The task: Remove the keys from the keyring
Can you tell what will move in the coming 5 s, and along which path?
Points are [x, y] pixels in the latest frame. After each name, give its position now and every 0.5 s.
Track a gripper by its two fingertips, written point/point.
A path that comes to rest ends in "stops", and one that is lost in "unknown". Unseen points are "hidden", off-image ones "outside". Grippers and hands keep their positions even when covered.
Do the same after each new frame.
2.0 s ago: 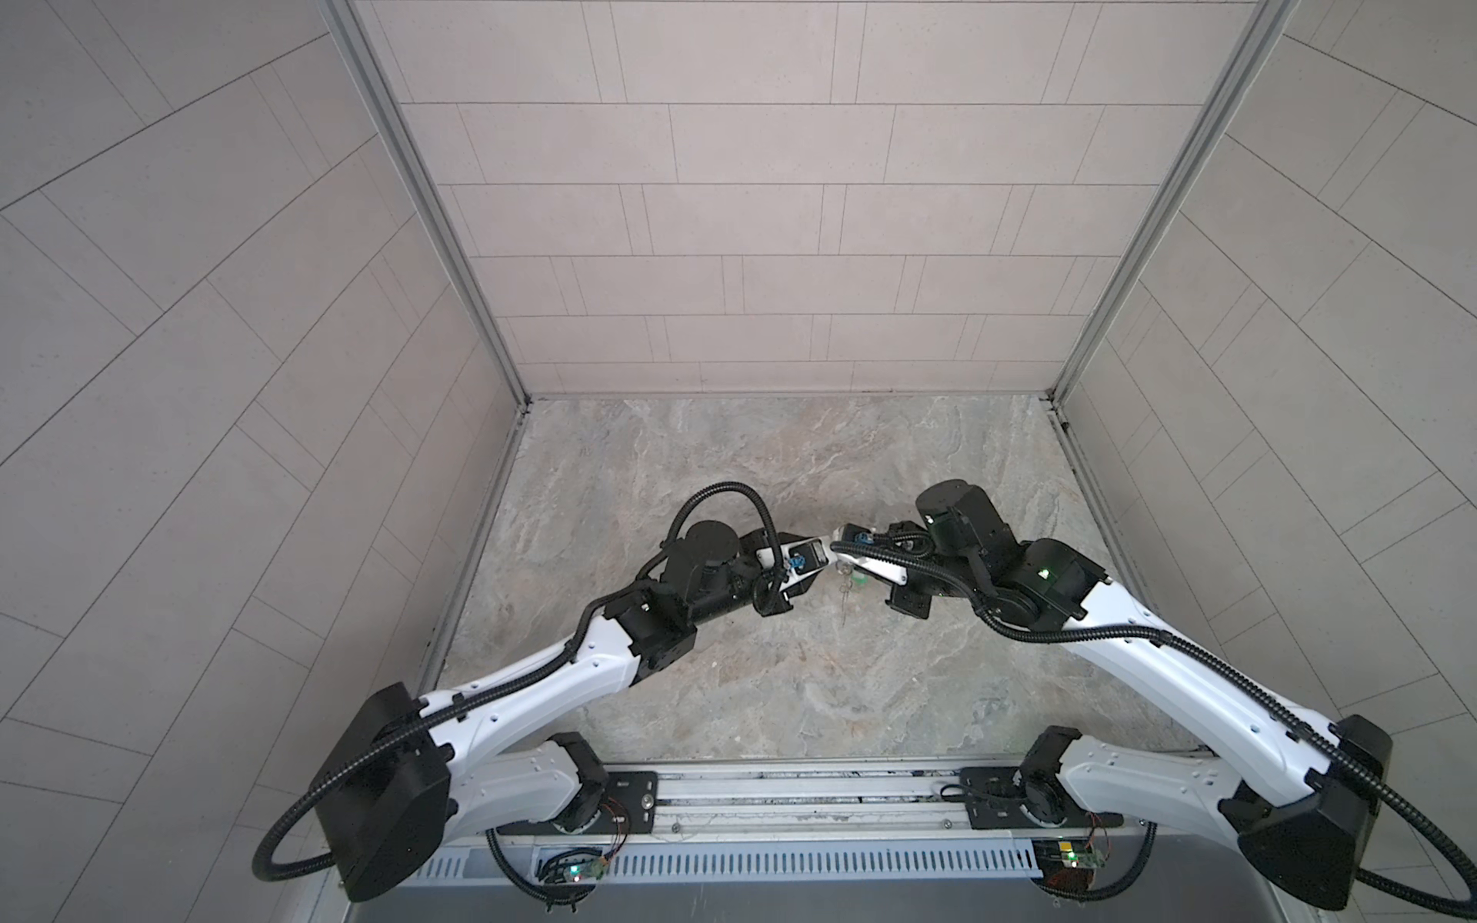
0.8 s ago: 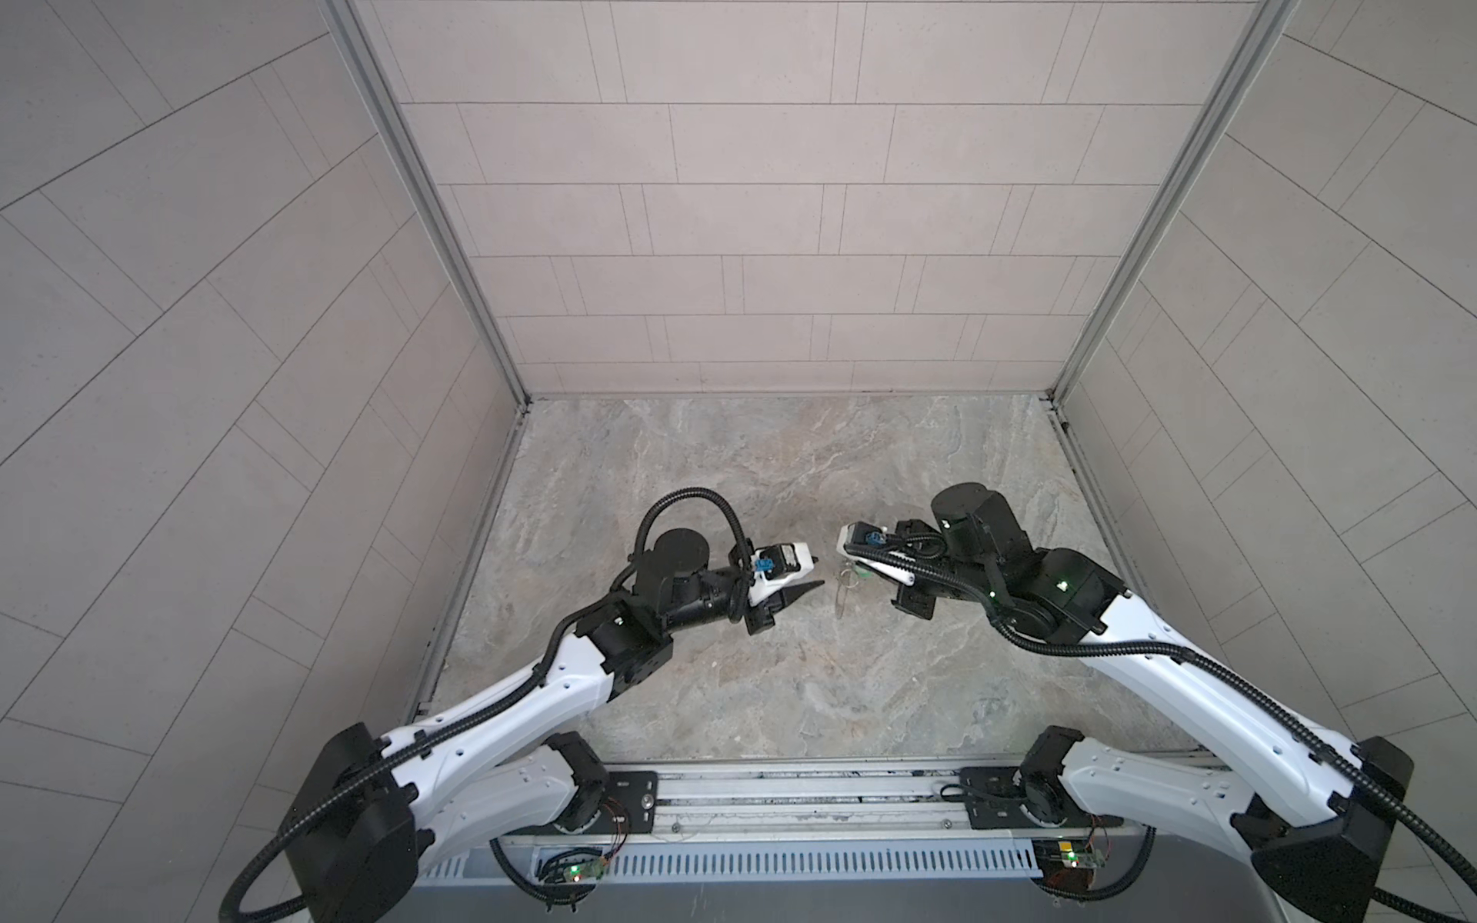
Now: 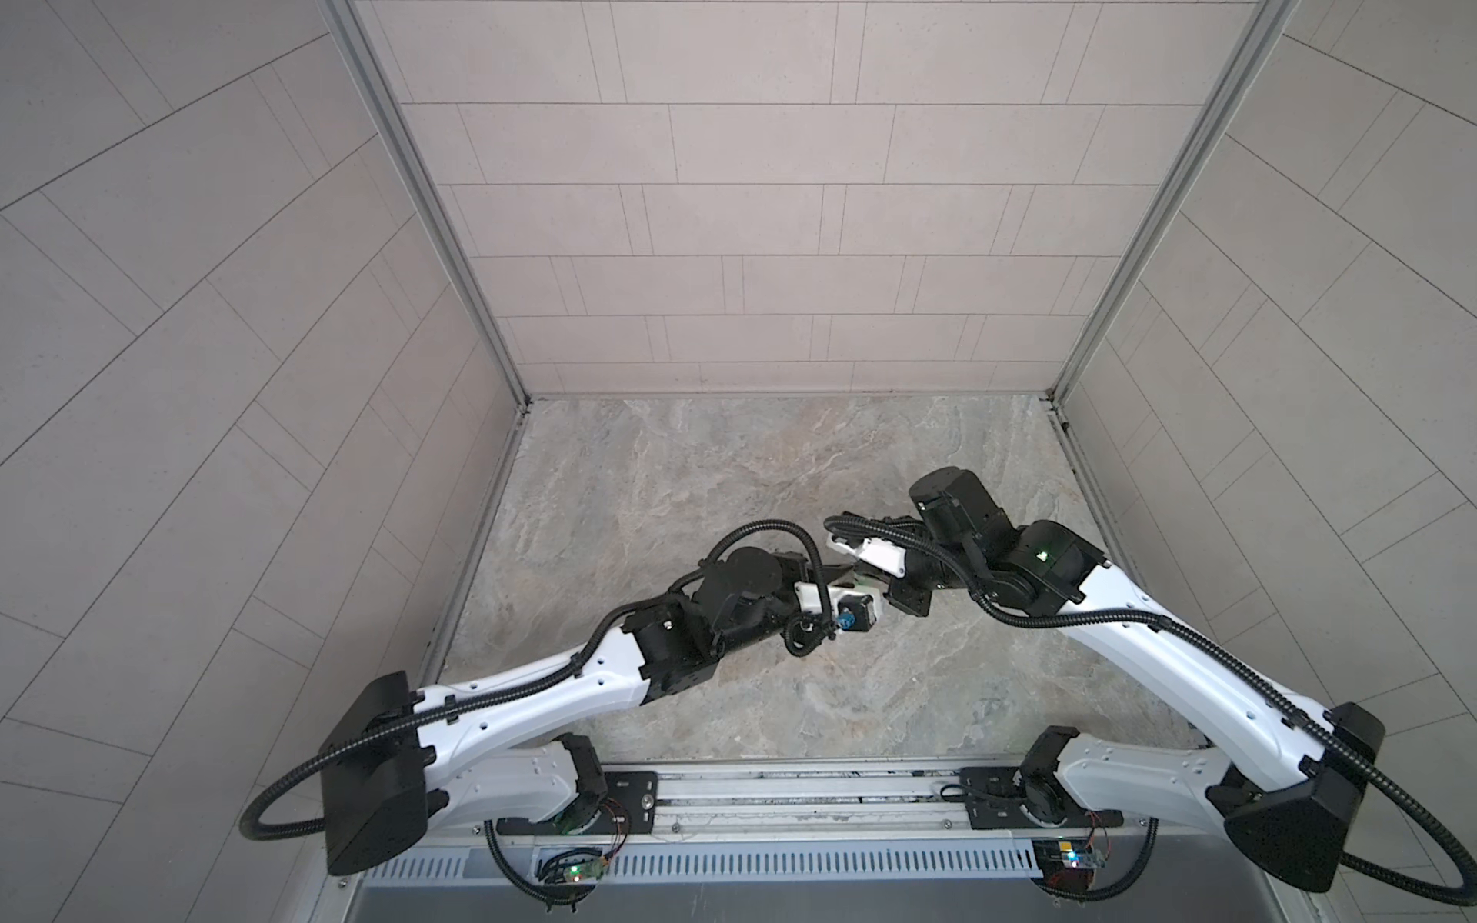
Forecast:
metal keyring plate: [849, 586] hidden hidden hidden hidden hidden [845, 592] [846, 596] [848, 596] [859, 578] [868, 557]
left gripper: [856, 581]/[861, 593] [869, 576]/[872, 588] [879, 570]/[882, 581] [886, 566]/[888, 577] [875, 561]/[877, 572] [840, 557]/[842, 565] [825, 555]/[827, 562] [840, 559]/[841, 566] [850, 559]/[850, 566] [858, 540]/[858, 547] [863, 517]/[863, 526]
right gripper: [849, 561]/[849, 568] [849, 561]/[849, 568] [849, 561]/[849, 568] [858, 557]/[858, 564] [861, 557]/[861, 564] [857, 559]/[857, 566] [854, 561]/[854, 568] [854, 561]/[854, 568] [855, 560]/[855, 568] [870, 557]/[868, 570] [884, 549]/[880, 566]

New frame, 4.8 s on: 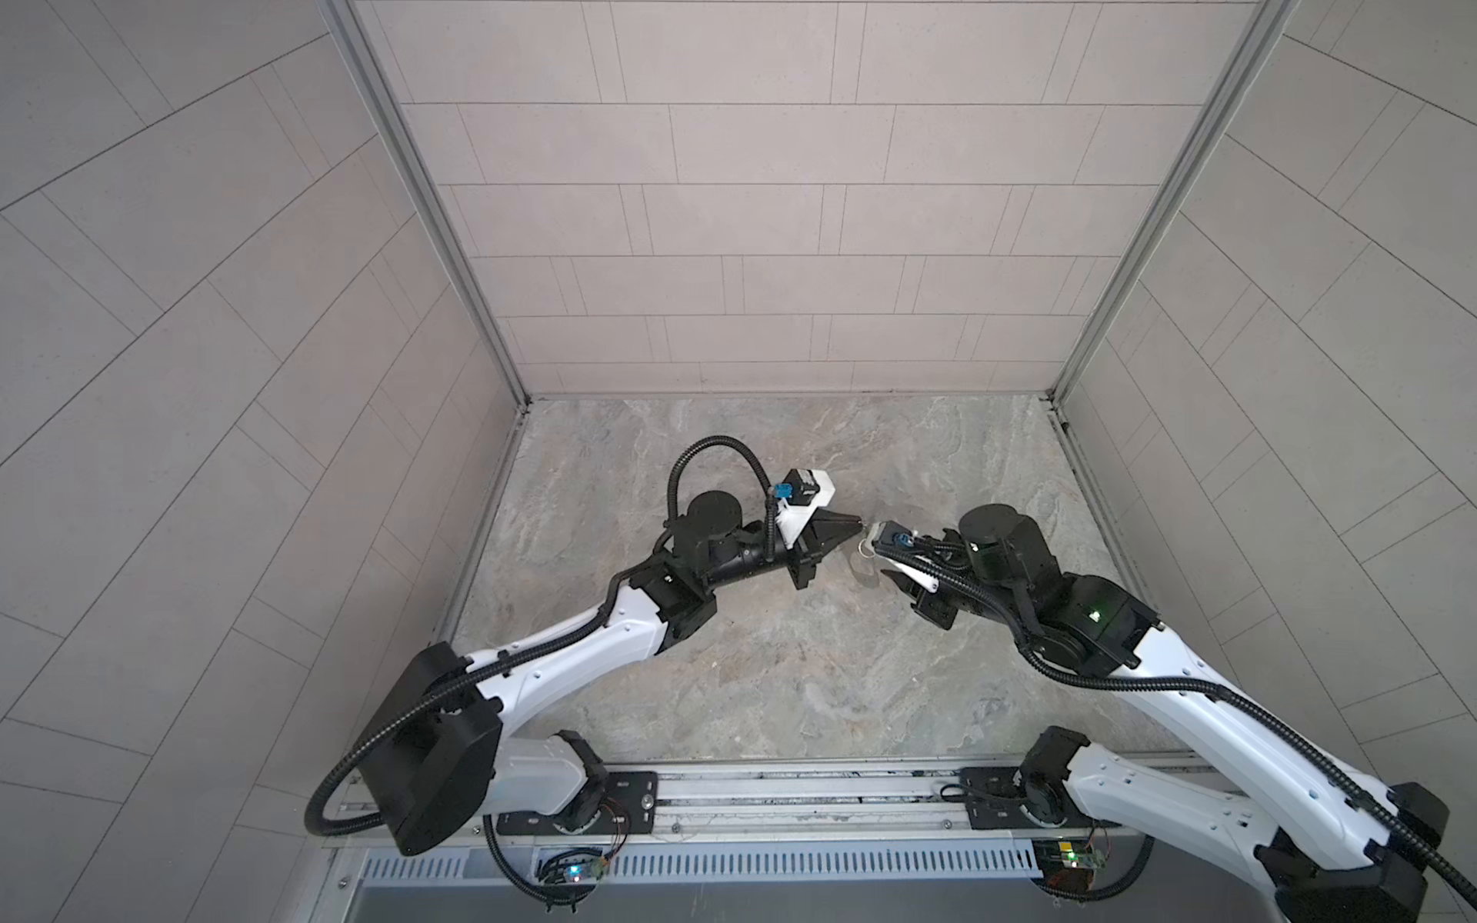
metal keyring plate: [870, 556] [864, 559] [859, 563] [852, 565] [846, 571] [848, 583] [852, 589] [857, 591] [855, 593] [860, 573] [856, 557]
left gripper: [863, 519]/[863, 526] [863, 515]/[863, 525] [863, 514]/[862, 526] [860, 519]/[858, 529] [857, 526]/[856, 535] [860, 536]/[860, 545] [862, 541]/[862, 550] [863, 544]/[863, 555] [863, 543]/[863, 558] [854, 550]/[857, 558] [846, 569]/[850, 574]
right gripper: [886, 554]/[882, 572] [880, 541]/[877, 558] [875, 533]/[873, 549] [869, 536]/[865, 551] [871, 542]/[867, 557] [878, 541]/[873, 560] [870, 543]/[864, 563] [866, 552]/[862, 564] [867, 556]/[865, 563] [874, 541]/[872, 548] [875, 533]/[873, 540]

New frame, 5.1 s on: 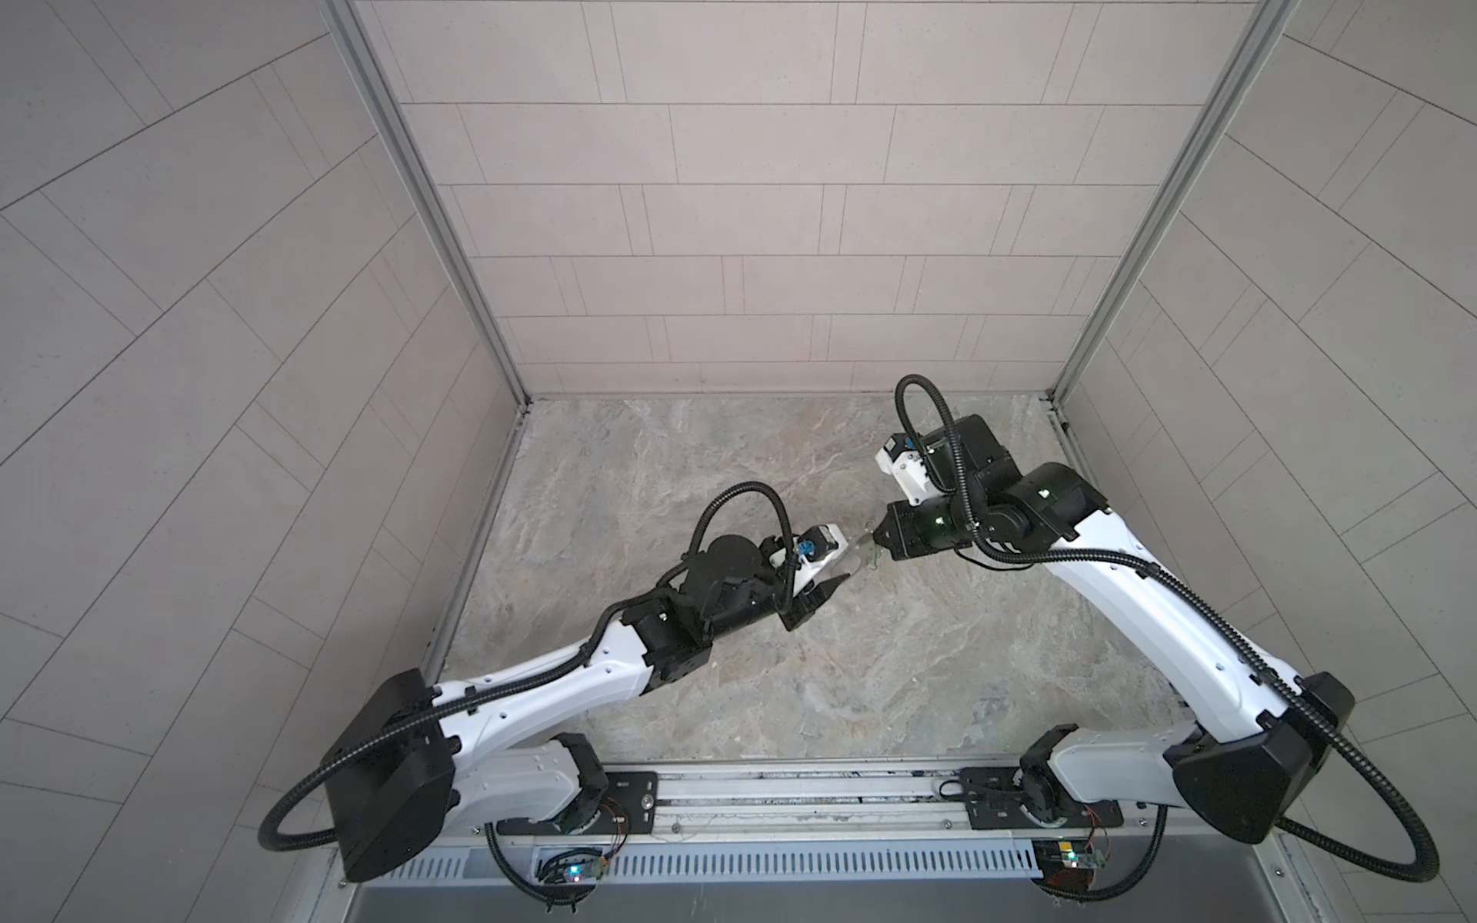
metal keyring plate: [854, 556] [854, 560] [847, 561] [869, 582] [865, 575] [870, 569] [885, 567] stops
left gripper: [845, 572]/[849, 577] [836, 542]/[841, 549] [835, 529]/[842, 536] [812, 539]/[819, 544] [828, 565]/[835, 570] [852, 571]/[859, 575] [866, 563]/[873, 568] [883, 555]/[890, 560] [893, 554]/[900, 559] [885, 540]/[892, 548] [878, 531]/[885, 540]

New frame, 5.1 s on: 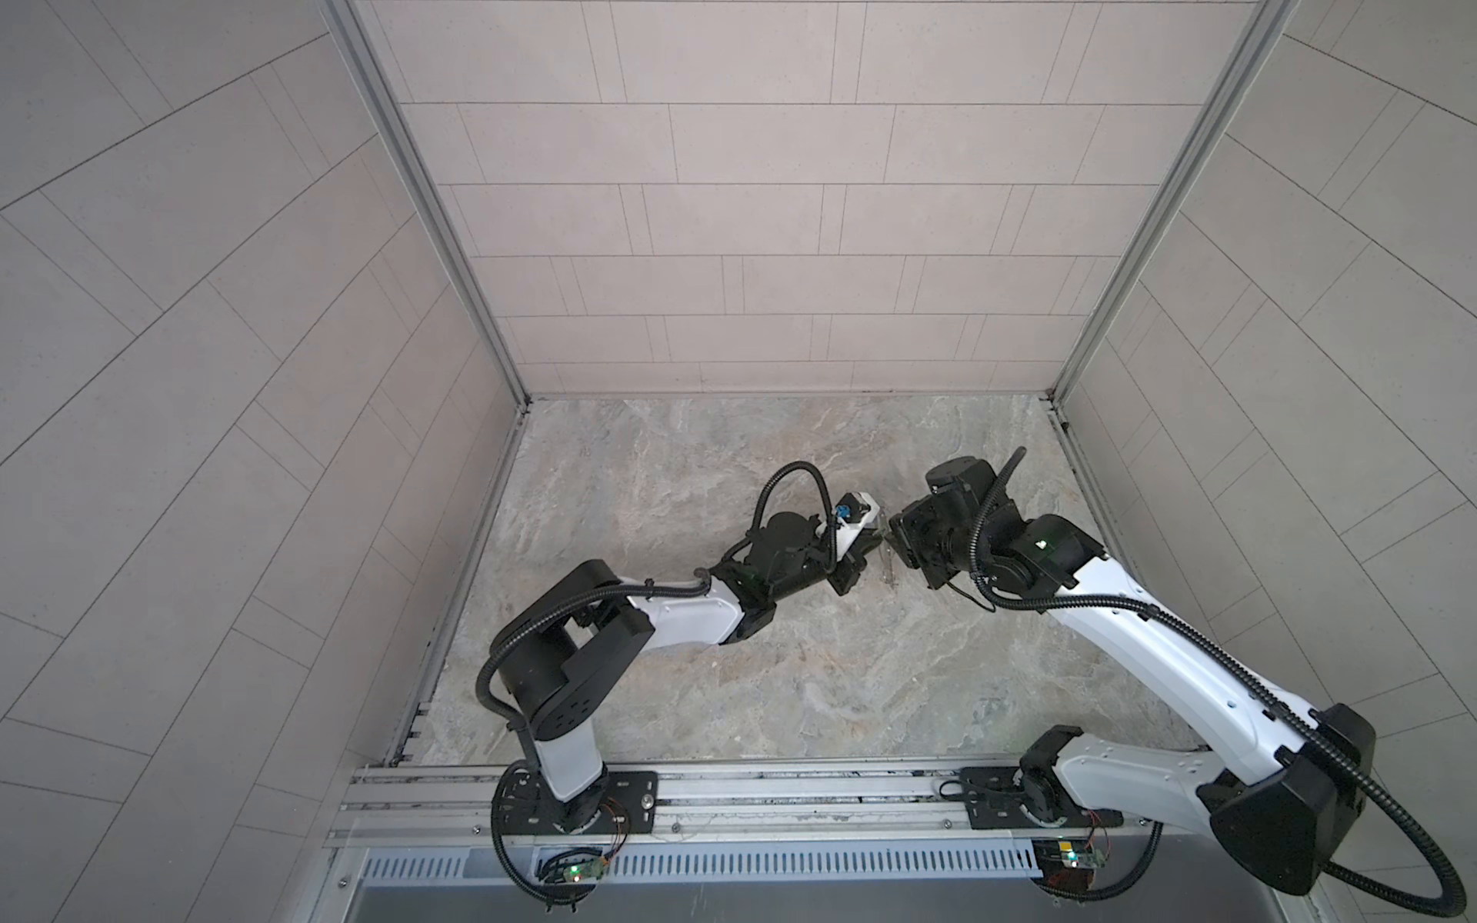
key with green tag: [886, 549] [884, 556] [881, 564] [879, 561] [879, 564] [881, 567] [886, 568] [889, 570] stops
right gripper: [886, 535]/[886, 542] [887, 539]/[886, 546] [889, 545]/[887, 551] [889, 545]/[888, 552] [888, 549]/[885, 556] [885, 551]/[883, 557] [883, 549]/[887, 563] [891, 542]/[896, 559] [908, 535]/[905, 550] [919, 553]/[916, 566] [916, 573]/[924, 585]

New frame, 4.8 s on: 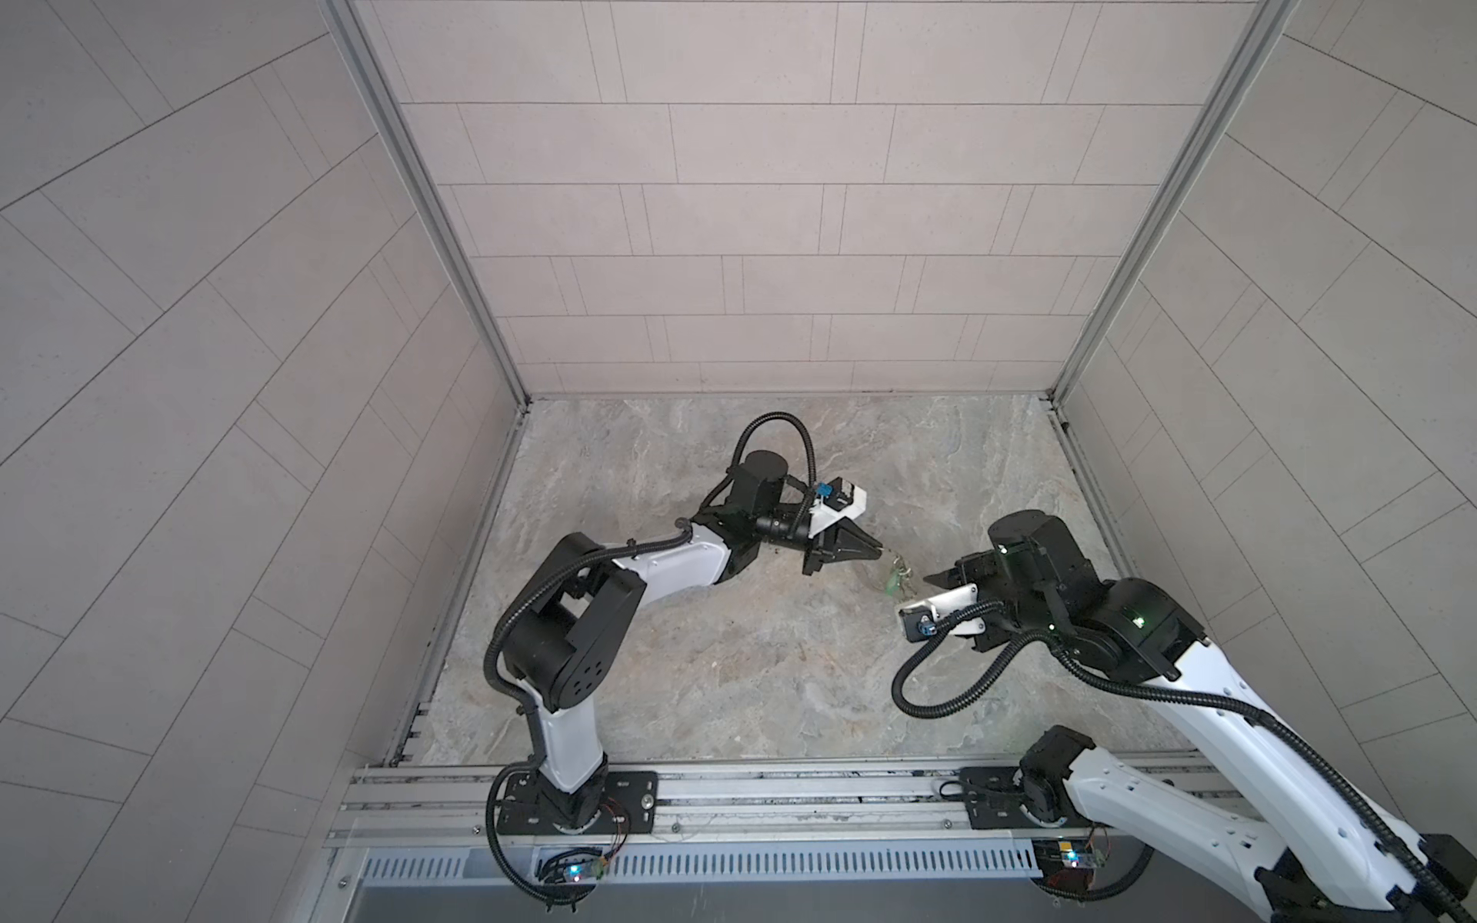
right gripper: [923, 577]/[930, 588] [905, 568]/[914, 579] [902, 569]/[910, 578] [899, 570]/[906, 577] [898, 567]/[905, 574] [898, 562]/[905, 570] stops

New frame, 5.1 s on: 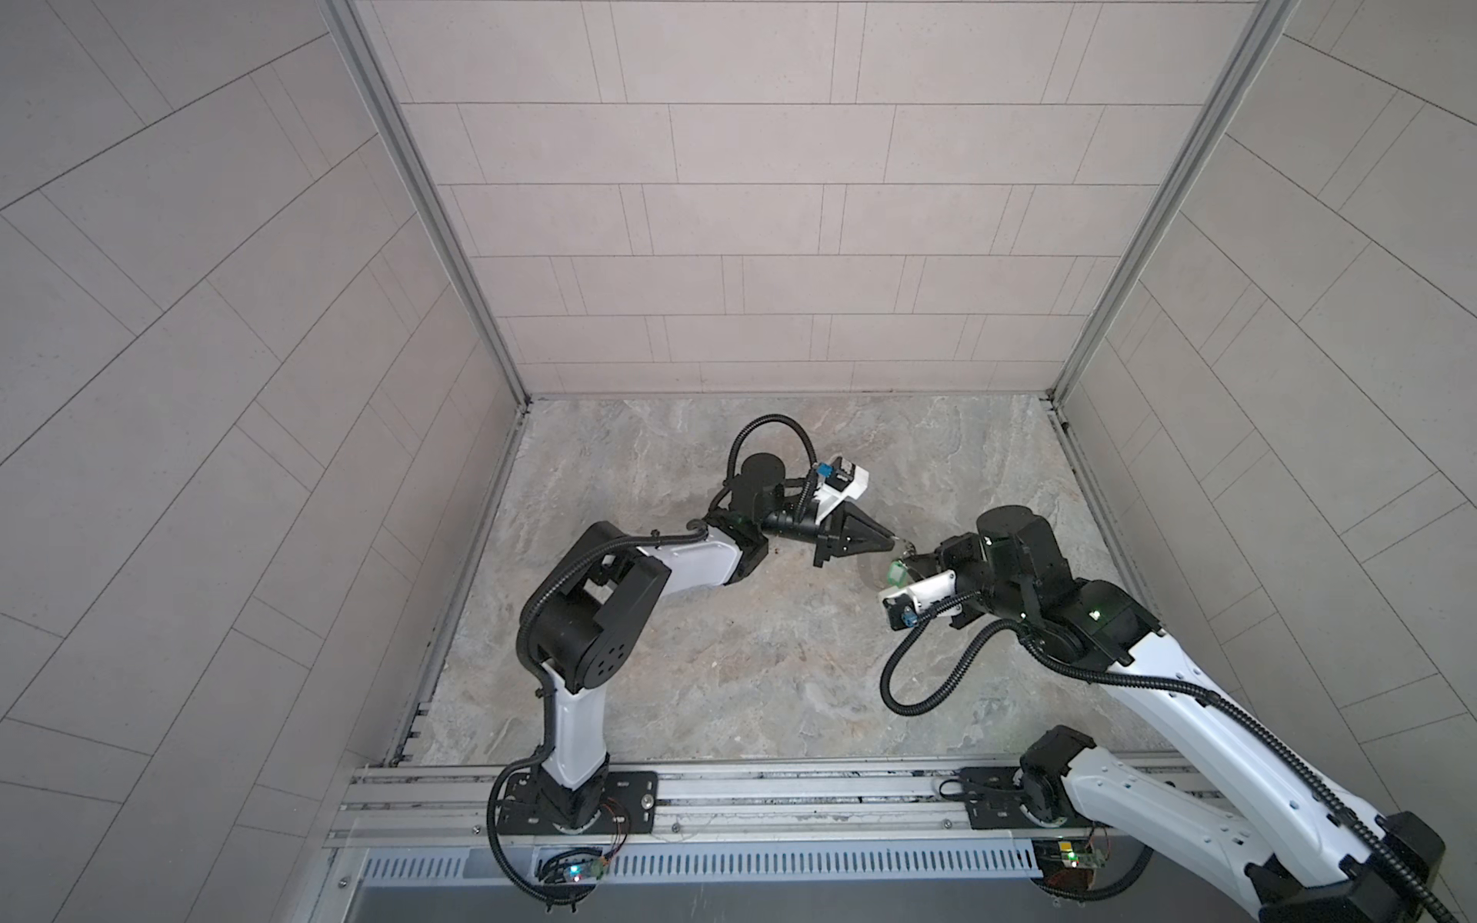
metal keyring plate: [884, 565] [884, 565] [882, 565] [882, 565] [883, 565] [884, 565] [884, 565] [884, 565] [884, 565] [887, 564] [932, 579]
key with green tag: [898, 568] [898, 561] [904, 565] [907, 570] [908, 571] [909, 570] [909, 571] [911, 574] [912, 575] [917, 571] [933, 576]
right gripper: [902, 556]/[907, 565] [905, 551]/[909, 561] [911, 542]/[919, 554] [927, 544]/[929, 555] [929, 541]/[927, 549] [923, 543]/[923, 550] [922, 548]/[922, 554] [921, 551]/[921, 556] [921, 553]/[921, 558] [926, 554]/[926, 558] [935, 558]/[935, 565]

